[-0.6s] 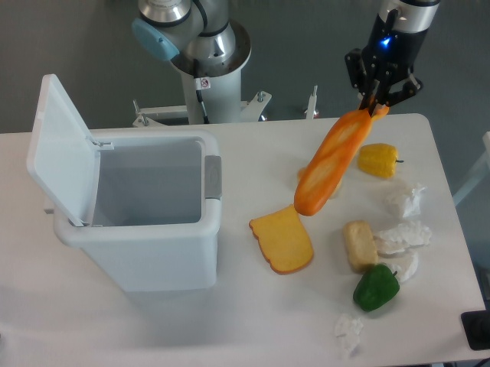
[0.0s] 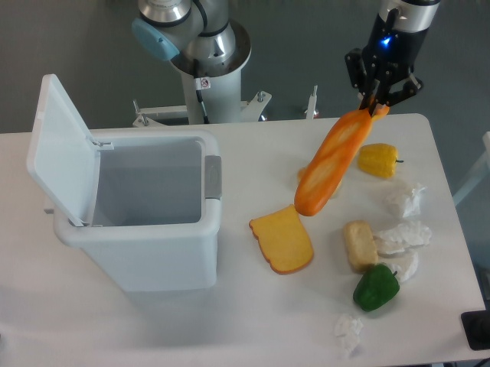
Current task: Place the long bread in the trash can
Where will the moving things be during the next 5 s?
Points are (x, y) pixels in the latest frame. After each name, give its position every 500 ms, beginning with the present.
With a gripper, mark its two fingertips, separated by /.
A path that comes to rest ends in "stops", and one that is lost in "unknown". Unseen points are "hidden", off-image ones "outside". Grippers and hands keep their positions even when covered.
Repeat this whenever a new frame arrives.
long orange baguette: (335, 159) (336, 157) (337, 155) (310, 128) (279, 113) (253, 110) (234, 111) (227, 114) (220, 117) (211, 123) (202, 129)
gripper: (368, 114)/(364, 111) (369, 115)/(365, 112) (371, 110)/(366, 108) (348, 81)/(343, 79) (320, 69)/(315, 66) (300, 68)/(296, 65) (278, 73)/(274, 70) (276, 71)/(272, 68) (265, 76)/(262, 72) (245, 99)/(243, 95) (244, 97)/(242, 93)

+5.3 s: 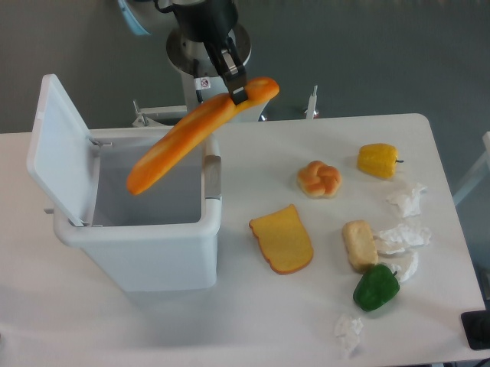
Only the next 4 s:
long orange baguette: (198, 133) (194, 140) (191, 148) (179, 191) (155, 227) (145, 236) stops
gripper: (240, 100)/(237, 96) (237, 104)/(235, 100) (231, 119)/(227, 110) (234, 127)/(220, 100) (231, 129)/(214, 94) (241, 133)/(211, 104) (292, 148)/(240, 131) (327, 148)/(276, 133) (365, 120)/(315, 105)

